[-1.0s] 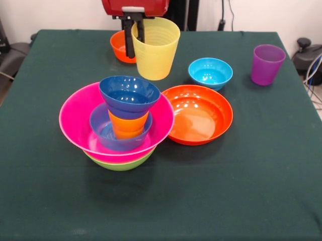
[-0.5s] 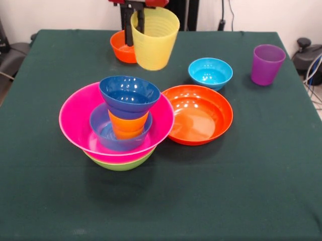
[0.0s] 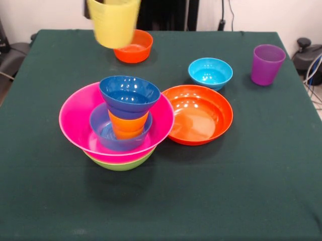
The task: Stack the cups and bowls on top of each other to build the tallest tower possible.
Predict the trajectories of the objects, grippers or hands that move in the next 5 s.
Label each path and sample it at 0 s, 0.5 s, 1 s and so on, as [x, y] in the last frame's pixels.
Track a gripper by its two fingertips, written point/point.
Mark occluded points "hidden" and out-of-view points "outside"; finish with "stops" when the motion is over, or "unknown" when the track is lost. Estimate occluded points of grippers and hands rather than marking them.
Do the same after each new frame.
yellow cup: [114, 16] [68, 2] [54, 0] [58, 7] [65, 18] [75, 26] [85, 29] [81, 31] [82, 39] [100, 53] [128, 64]
gripper: [94, 18]/[94, 18] outside outside [40, 6]/[40, 6] [51, 22]/[51, 22] [62, 32]/[62, 32] [71, 34]/[71, 34] [65, 34]/[65, 34] [67, 42]/[67, 42] [89, 61]/[89, 61] [112, 70]/[112, 70]

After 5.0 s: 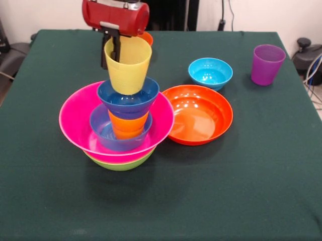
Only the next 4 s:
yellow cup: [128, 64] [118, 57] [101, 71] [95, 75] stops
dark blue bowl: [128, 97] [128, 96] [110, 87] [103, 83] stops
orange cup: [128, 117] [128, 117] [120, 113] [119, 107] stops
gripper: [112, 69]/[112, 69] [99, 61]/[99, 61] [90, 51]/[70, 44] [89, 50]/[69, 44] [79, 41]/[58, 35] outside outside outside unknown

